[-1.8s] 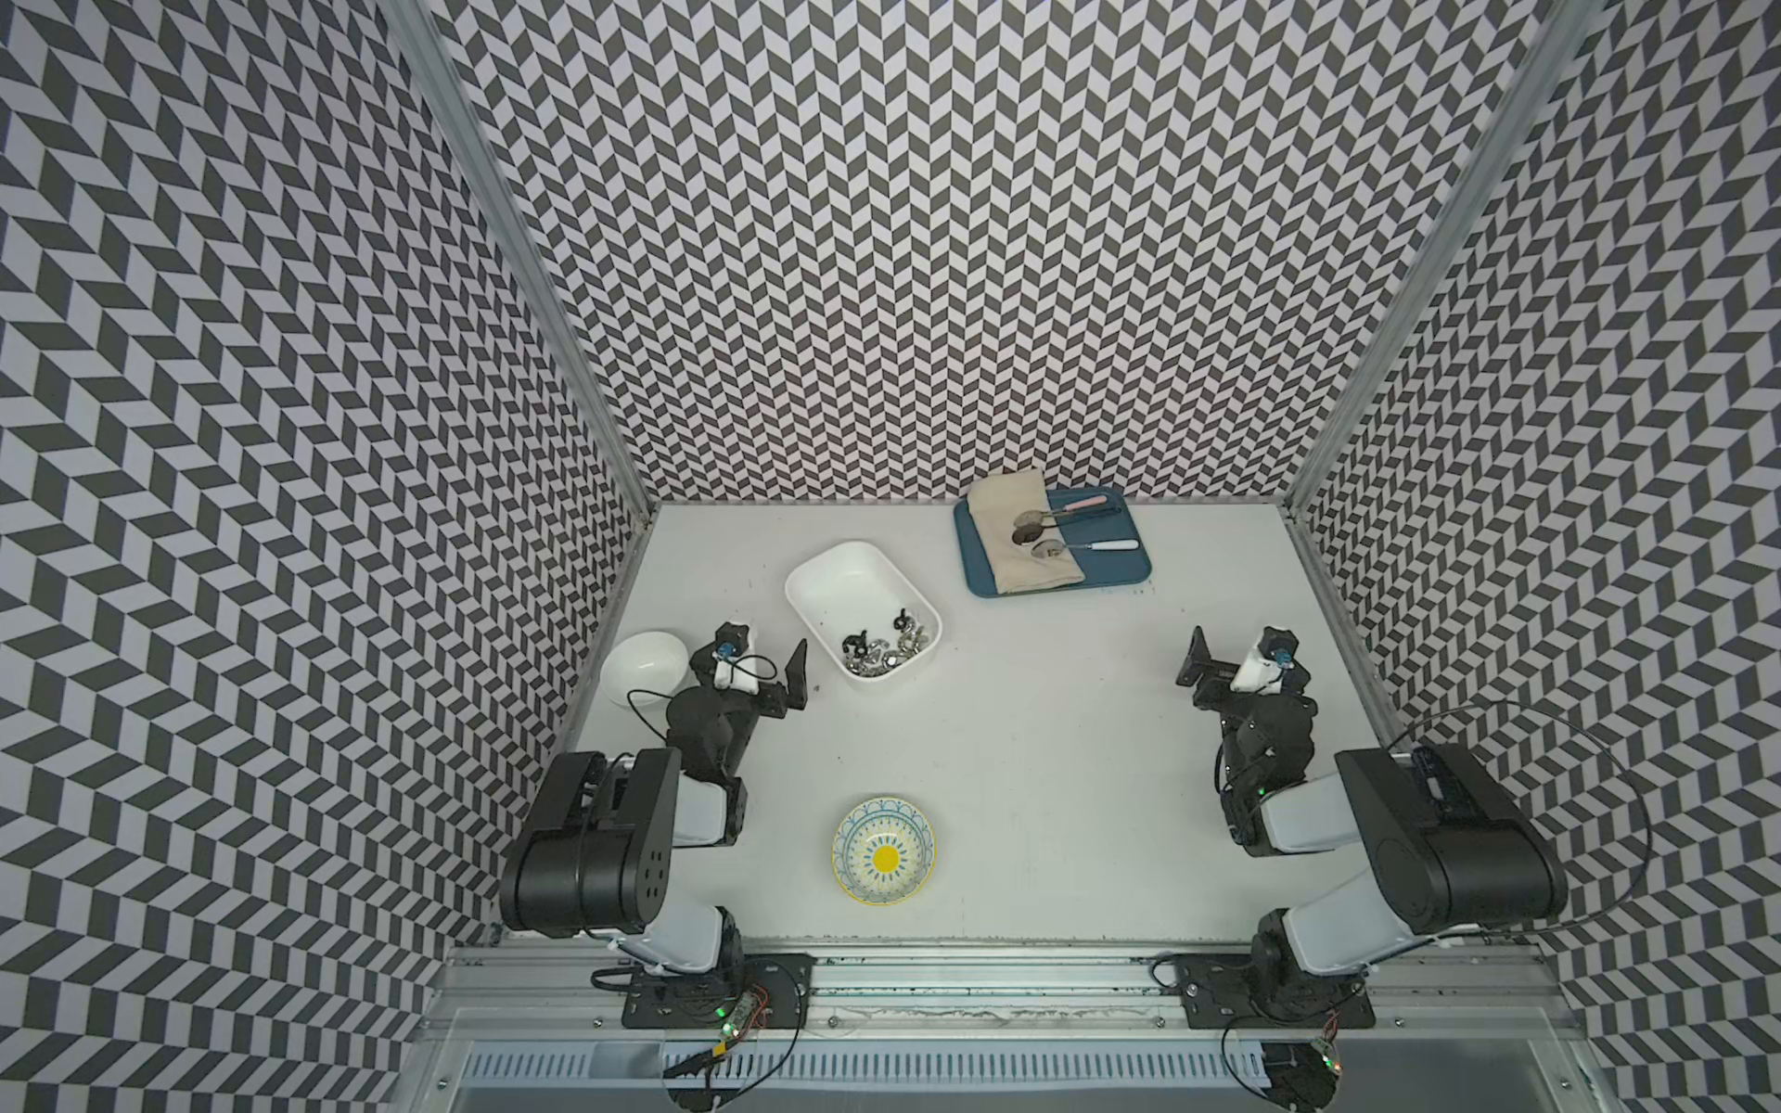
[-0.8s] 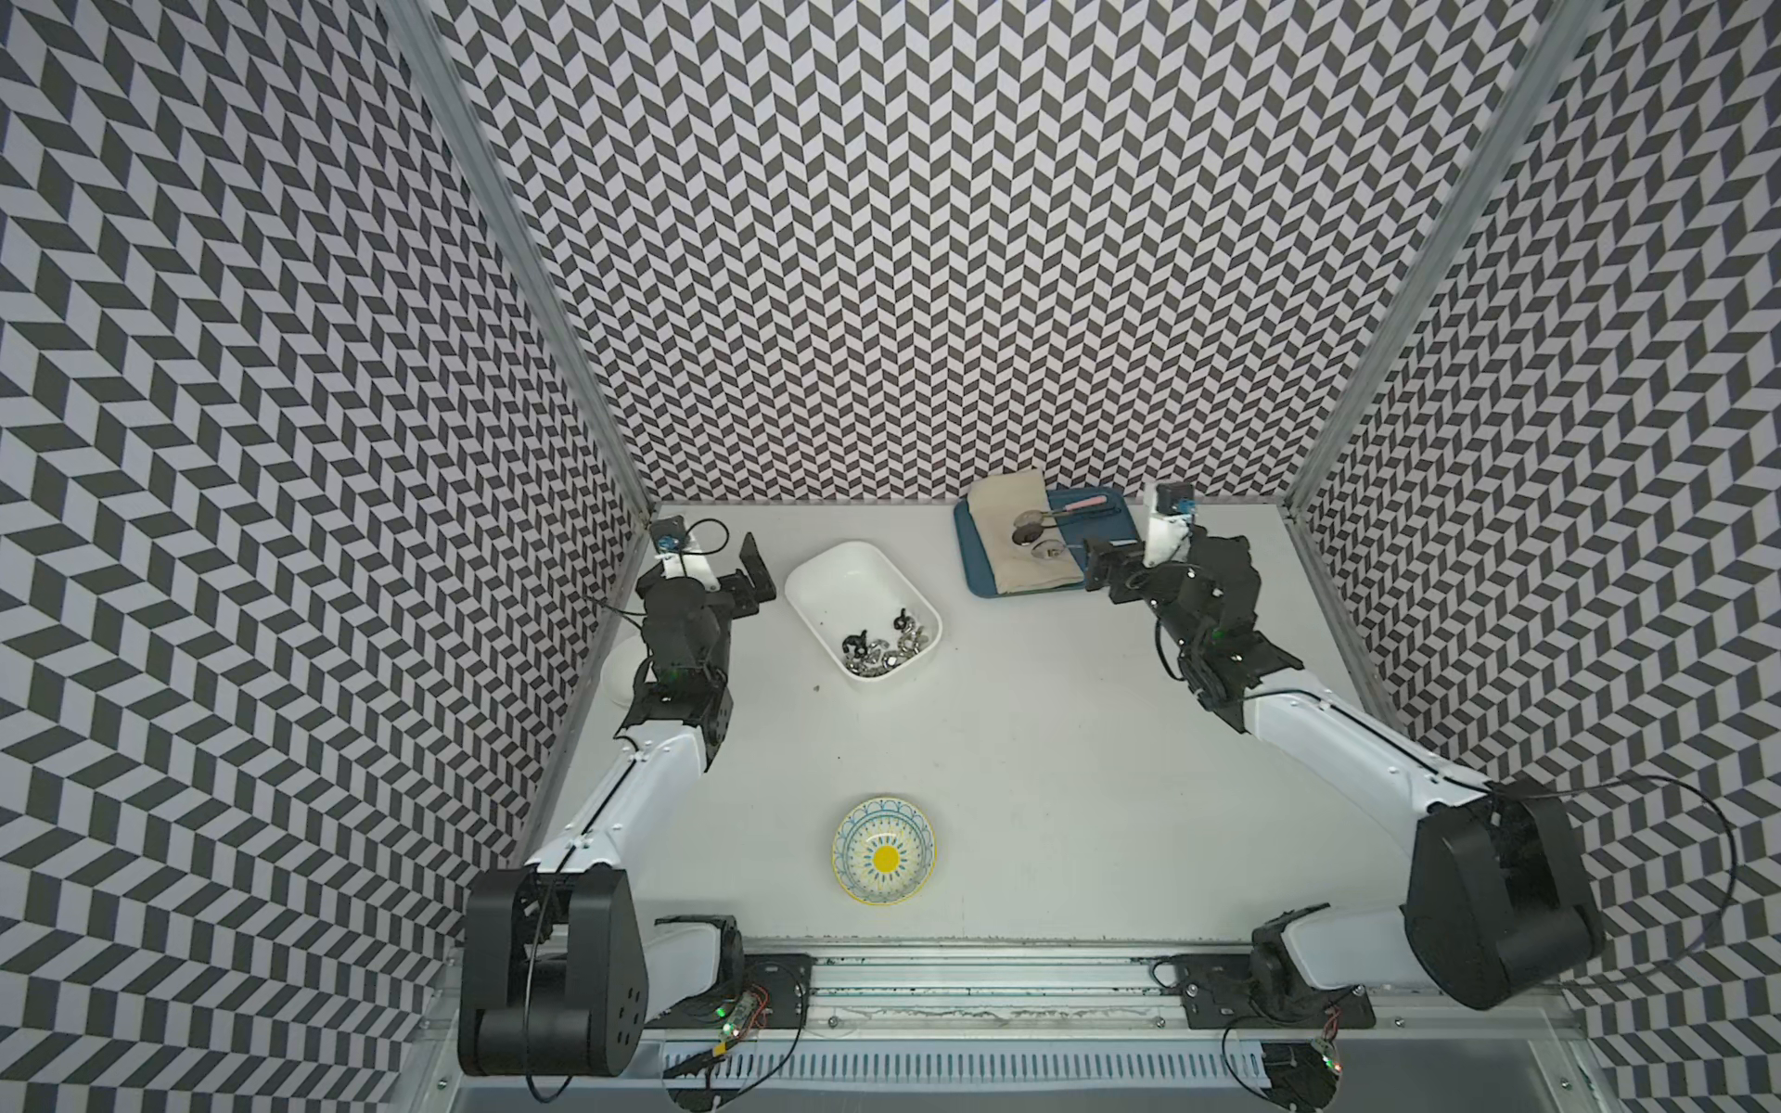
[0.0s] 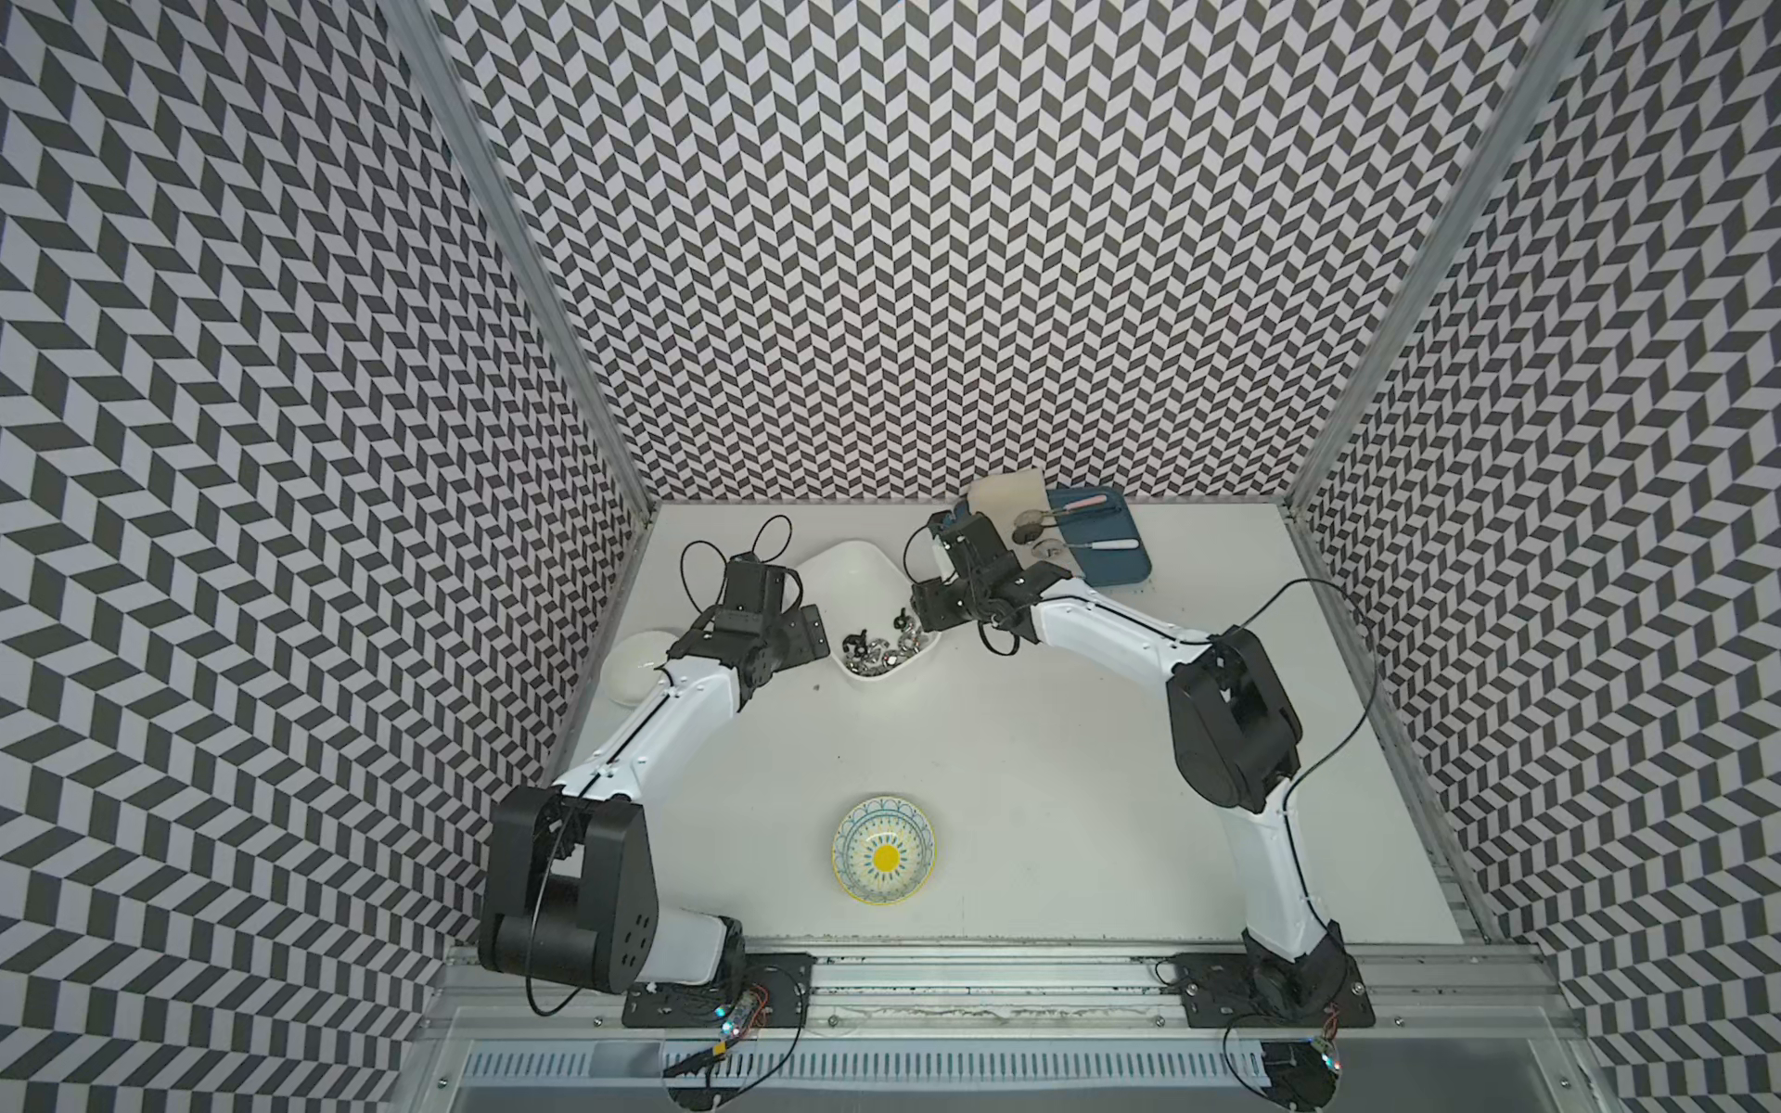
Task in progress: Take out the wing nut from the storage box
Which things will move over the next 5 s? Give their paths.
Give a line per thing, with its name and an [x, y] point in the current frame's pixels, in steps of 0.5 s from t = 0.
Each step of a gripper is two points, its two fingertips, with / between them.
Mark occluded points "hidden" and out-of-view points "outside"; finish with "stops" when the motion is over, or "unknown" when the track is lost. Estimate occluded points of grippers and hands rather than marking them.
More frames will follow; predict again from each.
white storage box: [863, 609] [863, 609] [892, 618] [930, 637] [963, 654] stops
black wing nut: [860, 640] [860, 640] [882, 647] [917, 664] [949, 682] [949, 682] [949, 682] [947, 681] [943, 679] [949, 659] [953, 638]
black wing nut: [851, 643] [851, 643] [874, 649] [908, 666] [938, 682] [938, 682] [938, 682] [938, 681] [938, 679] [927, 665] [927, 665]
black wing nut: [857, 648] [857, 648] [879, 655] [914, 671] [946, 687] stops
black wing nut: [902, 618] [902, 618] [928, 631] [966, 654] [999, 676] hidden hidden hidden [999, 676] stops
robot's left gripper: [754, 649]/[814, 630] [759, 666]/[813, 649] [761, 672]/[813, 656] [784, 667]/[836, 654] [801, 661]/[852, 648] stops
robot's right gripper: [915, 602]/[953, 590] [920, 604]/[940, 597] [946, 619]/[951, 618] [1016, 680]/[1027, 679] [992, 626]/[1024, 620] [941, 674]/[964, 666] [944, 680]/[960, 675] [950, 676]/[959, 673] [948, 665]/[954, 663] [955, 646]/[958, 646] [954, 604]/[969, 601]

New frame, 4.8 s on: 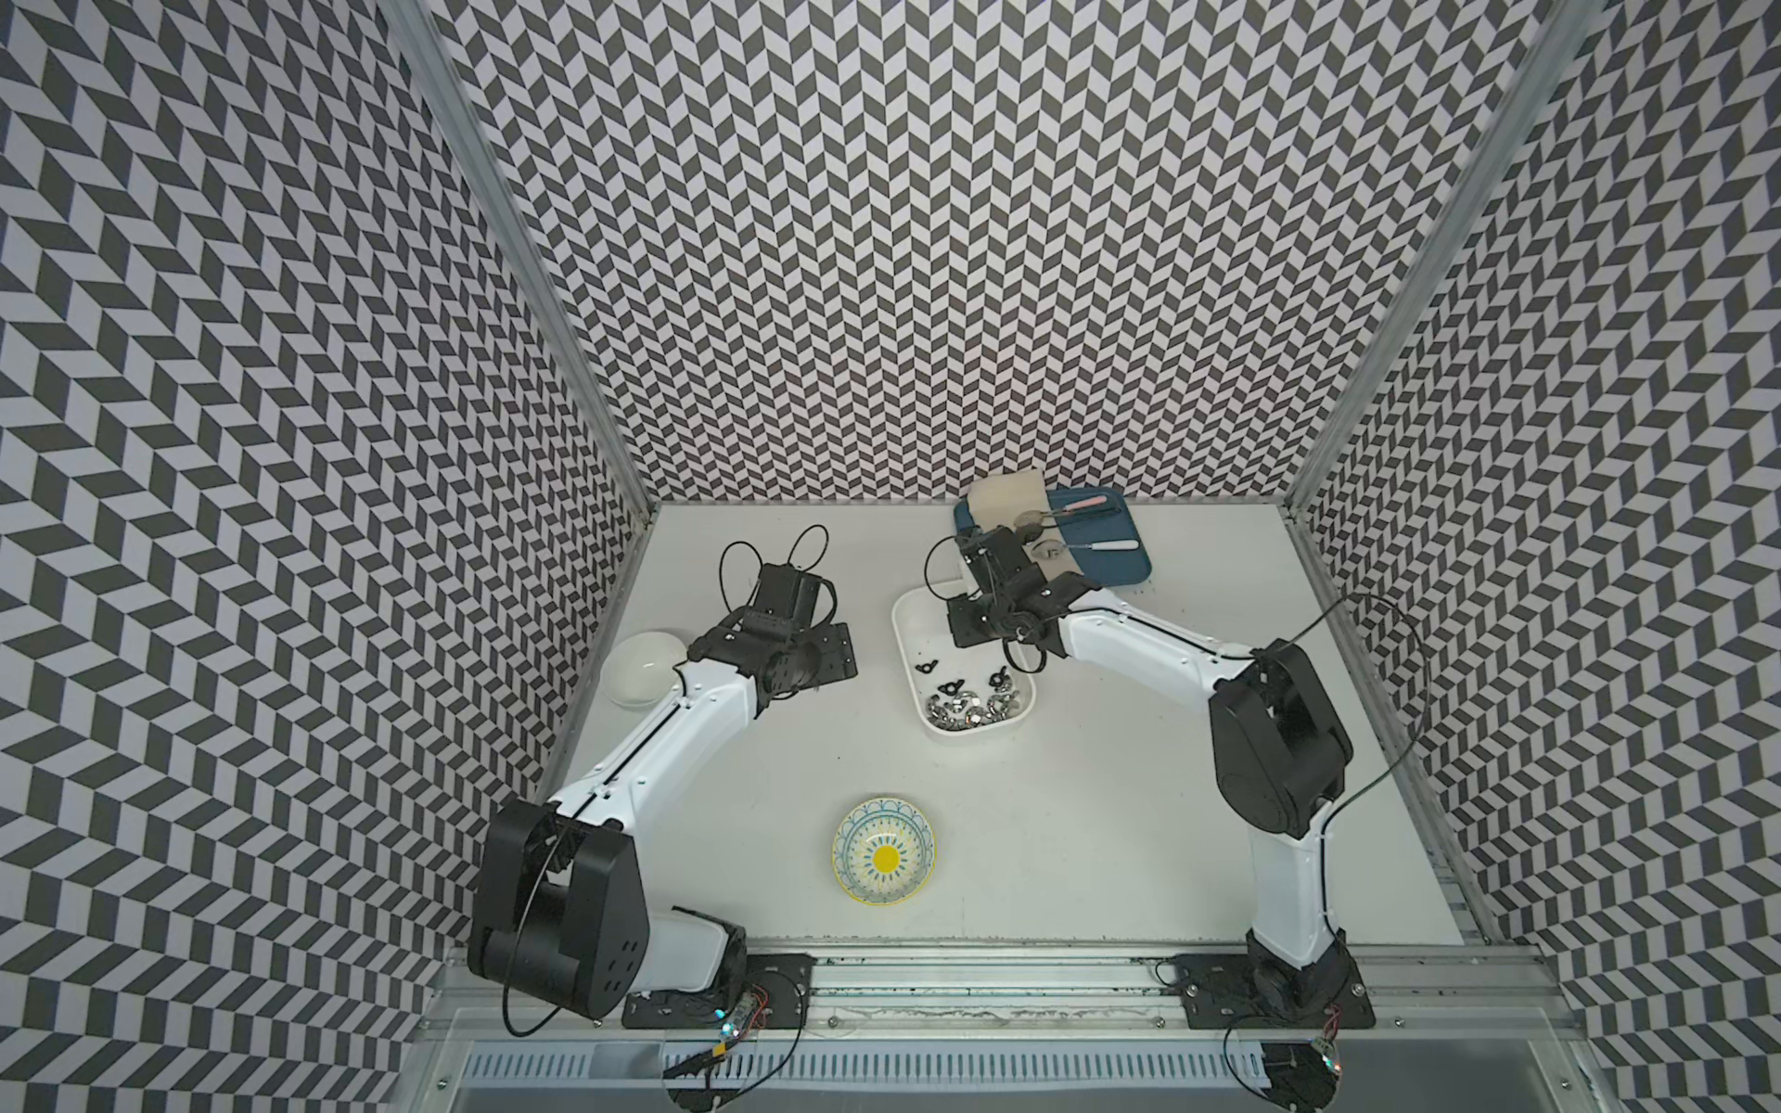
black wing nut: [954, 640] [952, 634] [952, 637] [953, 629] [954, 622] [1010, 609] [1038, 643] [1043, 640] [1043, 640] [1043, 640] hidden
robot's right gripper: [960, 615]/[963, 615] [957, 613]/[973, 610] [963, 619]/[976, 618] [969, 620]/[974, 620] [964, 608]/[966, 608] [1042, 586]/[1045, 586] [1043, 631]/[1046, 631] [1041, 634]/[1050, 635] [1027, 607]/[1054, 607] [913, 611]/[946, 597] [923, 656]/[947, 646]

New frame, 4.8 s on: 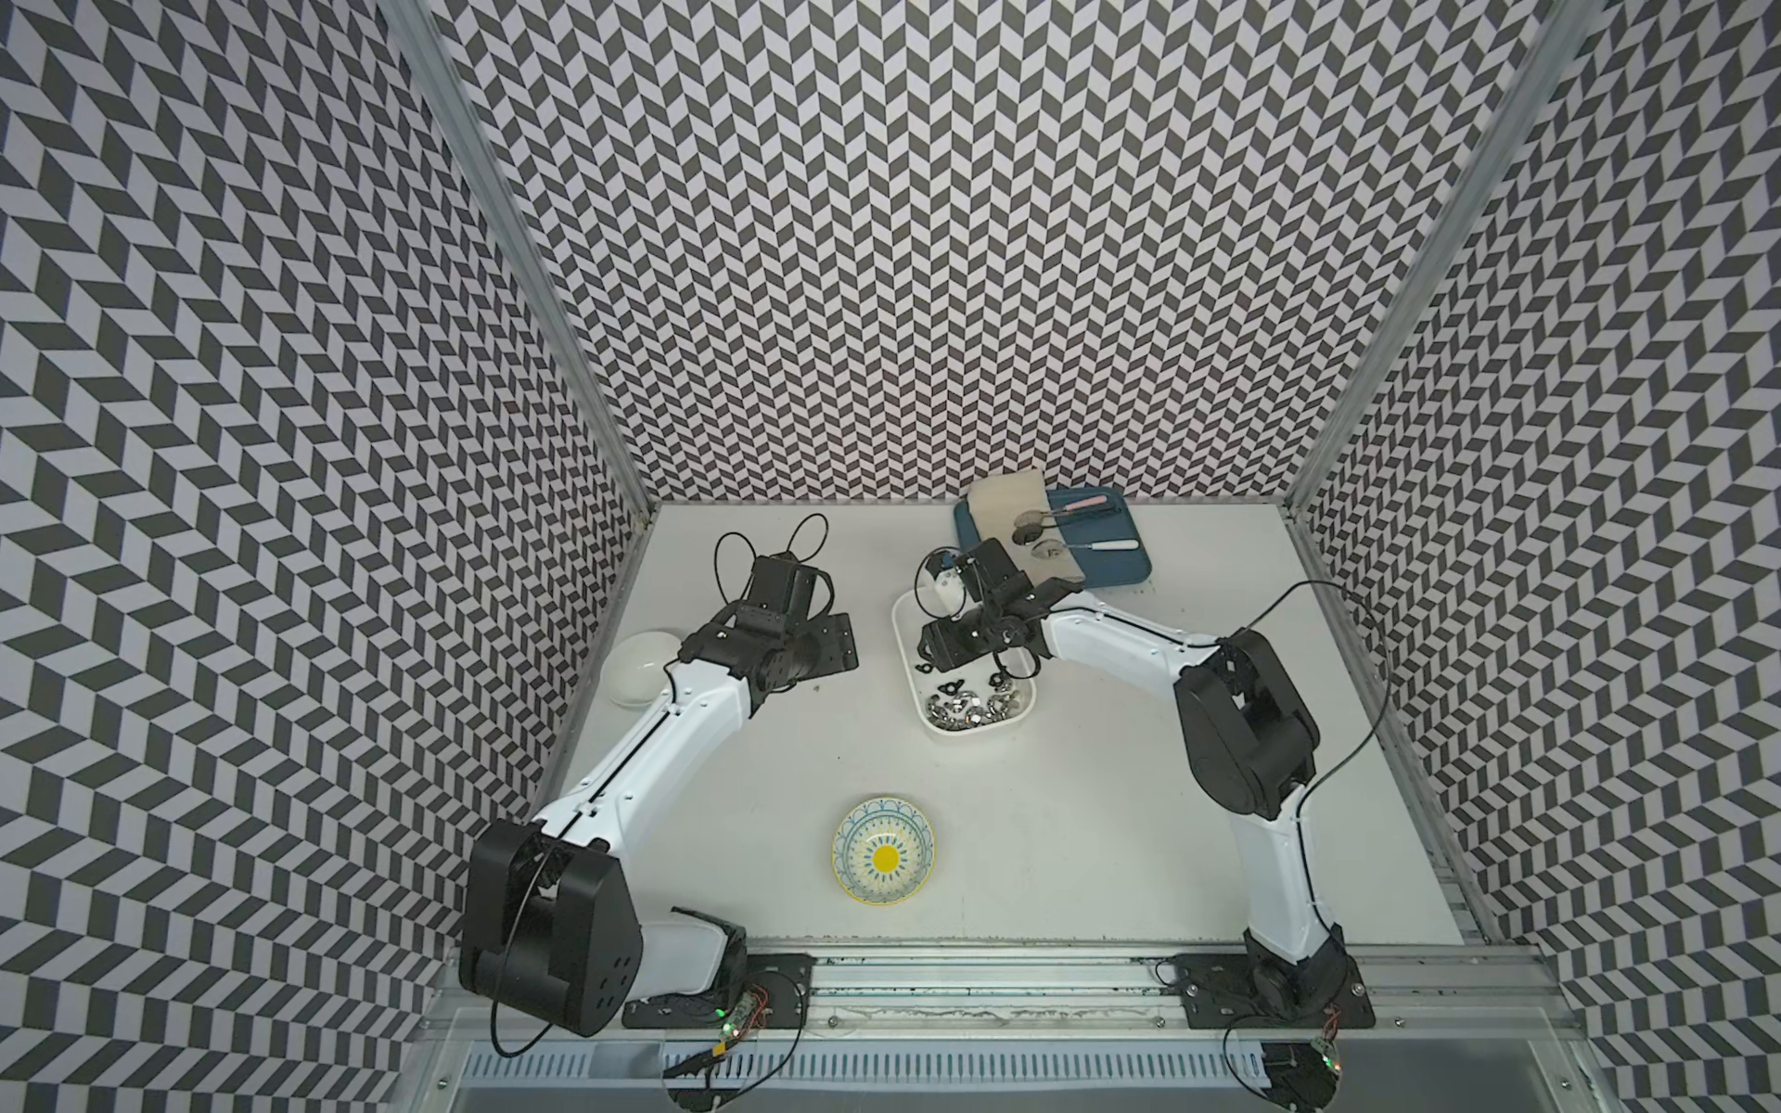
black wing nut: [927, 665] [927, 665] [927, 665] [927, 665] [927, 665] [974, 653] [1022, 641] [1060, 633] stops
robot's right gripper: [919, 652]/[948, 639] [926, 667]/[945, 658] [925, 668]/[941, 661] [924, 662]/[934, 659] [926, 661]/[930, 659] [954, 597]/[956, 596] [1063, 585]/[1065, 585] [1061, 625]/[1063, 625] [1059, 635]/[1064, 635] [1054, 635]/[1068, 635] [967, 623]/[980, 620]

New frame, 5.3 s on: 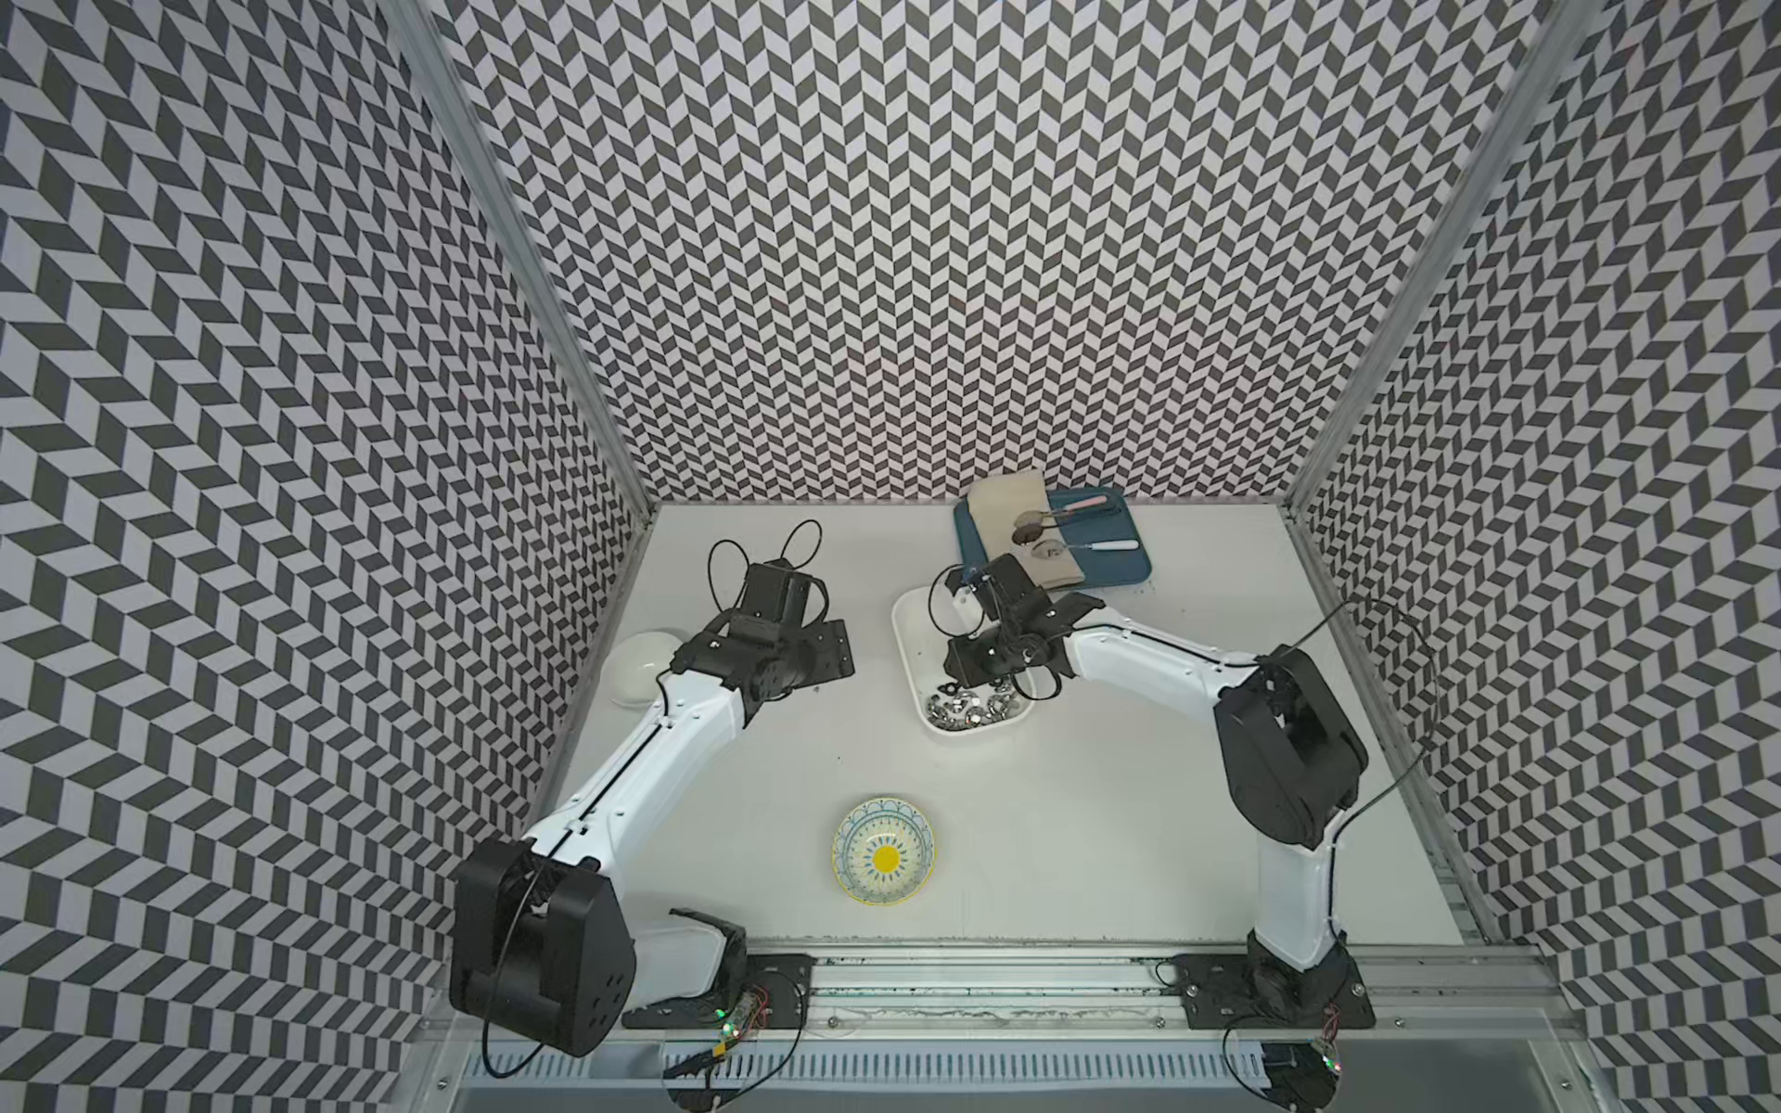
black wing nut: [952, 687] [952, 687] [952, 687] [949, 682] [950, 644] [1020, 615] [1076, 608] [1078, 622] [1074, 643] stops
robot's right gripper: [946, 668]/[958, 664] [950, 676]/[962, 671] [952, 683]/[964, 678] [951, 677]/[957, 674] [944, 645]/[950, 643] [1026, 579]/[1032, 579] [1086, 606]/[1092, 606] [1082, 625]/[1088, 626] [1081, 639]/[1087, 640] [1073, 634]/[1089, 637] [1020, 600]/[1046, 599]

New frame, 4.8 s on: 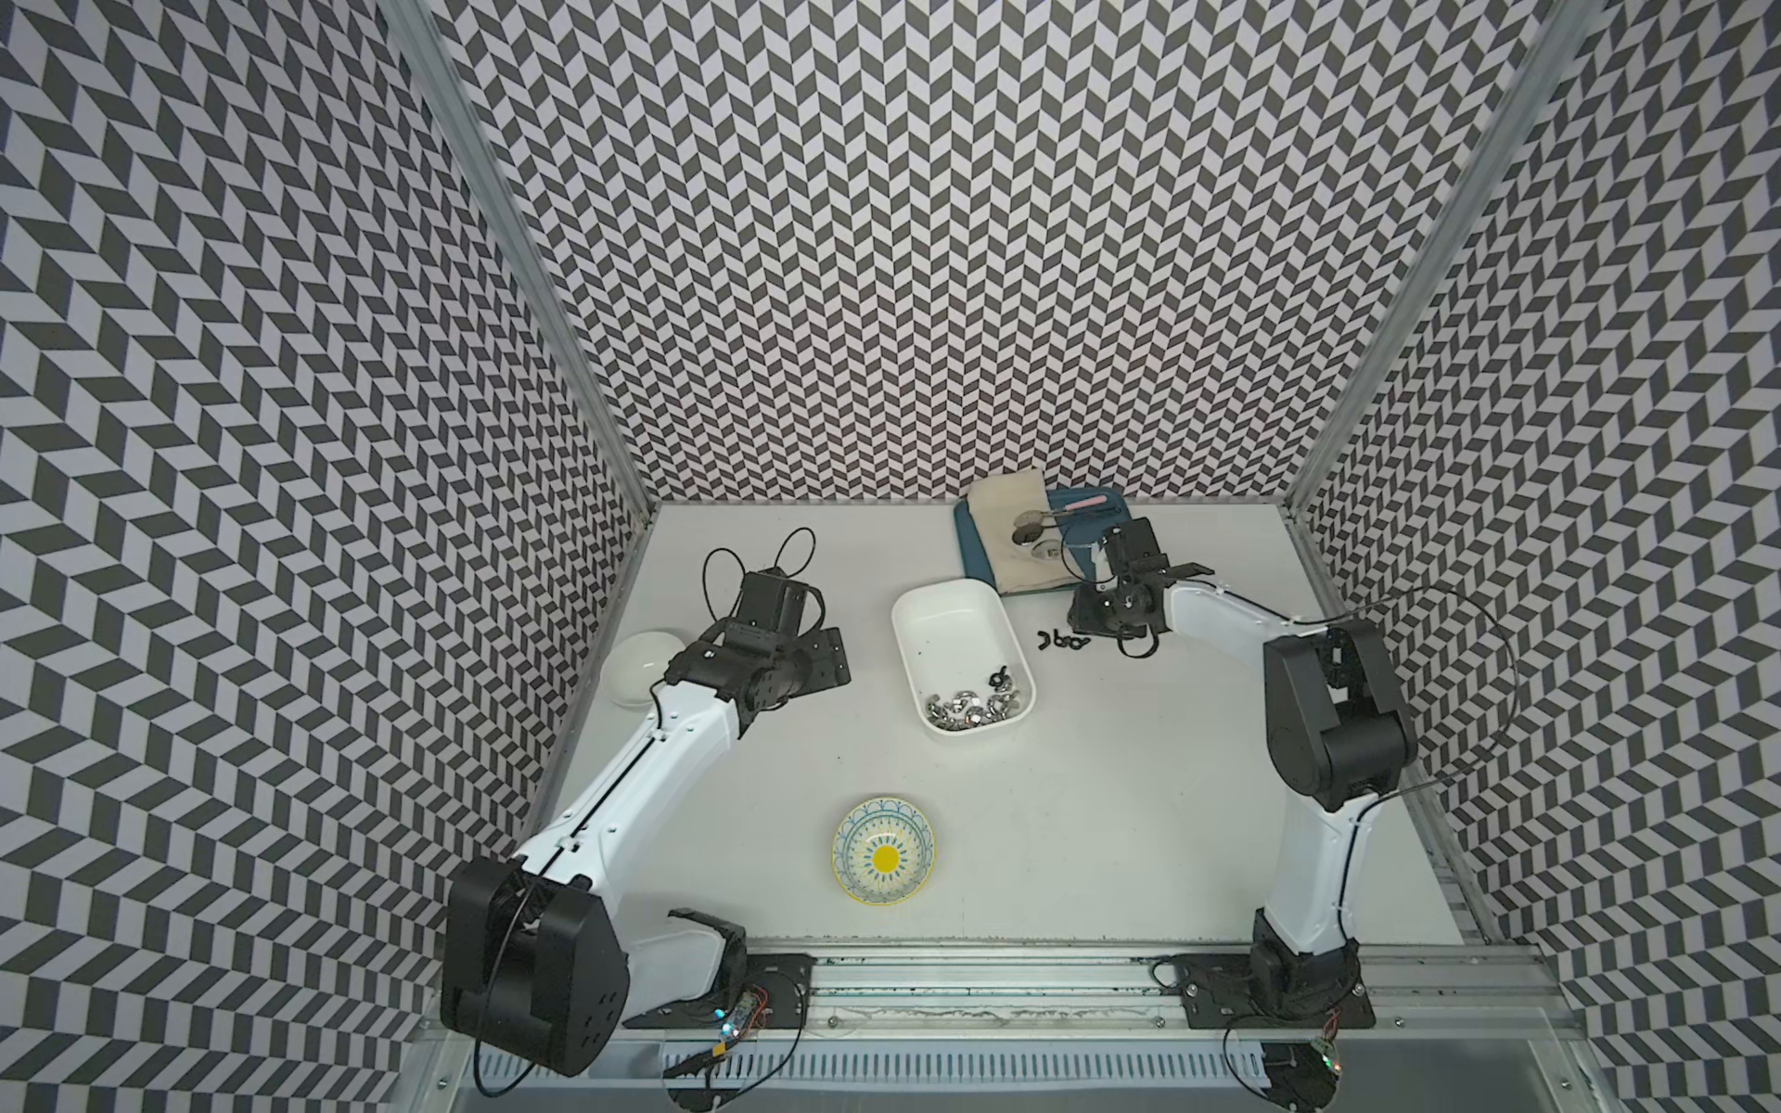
black wing nut: [999, 676] hidden hidden hidden hidden hidden hidden hidden hidden hidden [1091, 640]
robot's right gripper: [1066, 619]/[1090, 622] [953, 648]/[977, 642] [971, 690]/[994, 686] [974, 689]/[995, 686] [983, 685]/[1000, 683] [983, 677]/[993, 676] [983, 670]/[988, 669] [979, 644]/[981, 644] [1071, 598]/[1073, 598] [1114, 619]/[1116, 620] [1102, 634]/[1104, 635]

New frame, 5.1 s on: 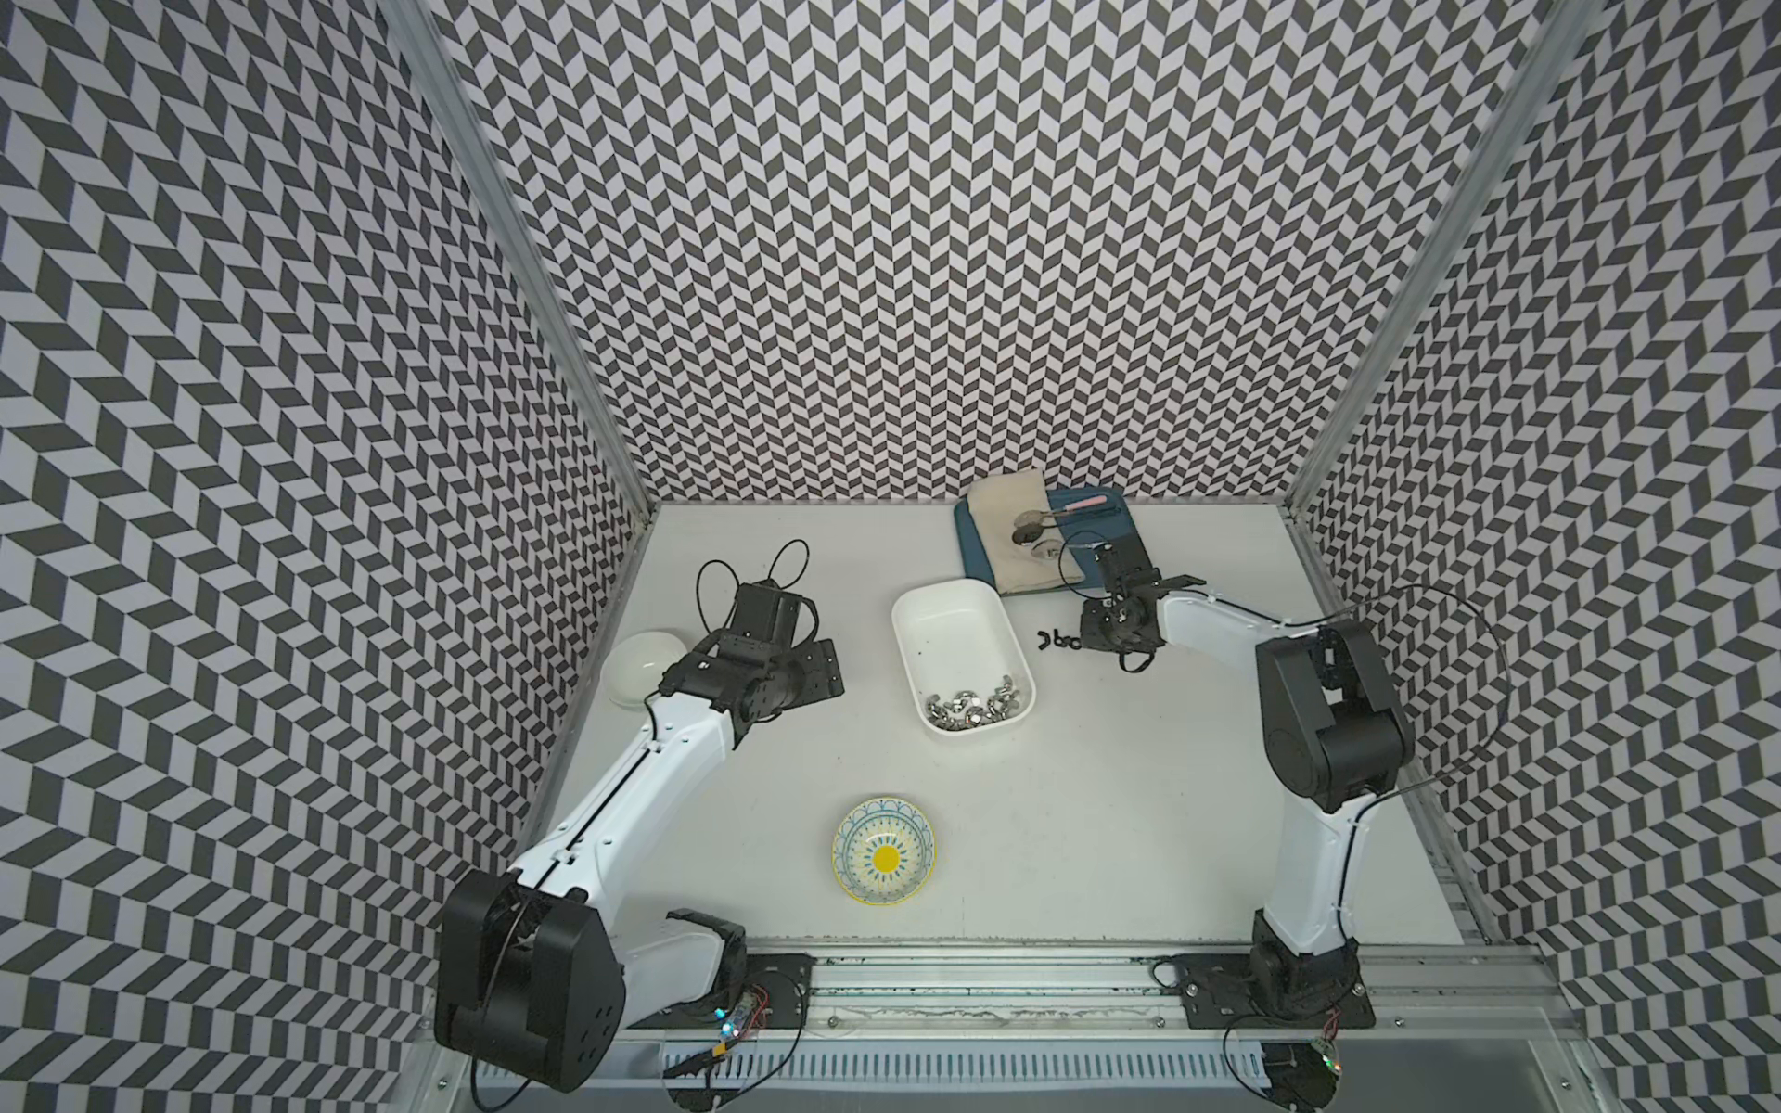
robot's right gripper: [1100, 636]/[1103, 636] [1094, 643]/[1107, 645] [1037, 614]/[1058, 613] [948, 682]/[971, 676] [951, 696]/[968, 692] [936, 675]/[951, 672] [934, 652]/[951, 648] [935, 665]/[949, 661] [937, 660]/[944, 658] [955, 643]/[959, 642] [1026, 630]/[1030, 630]

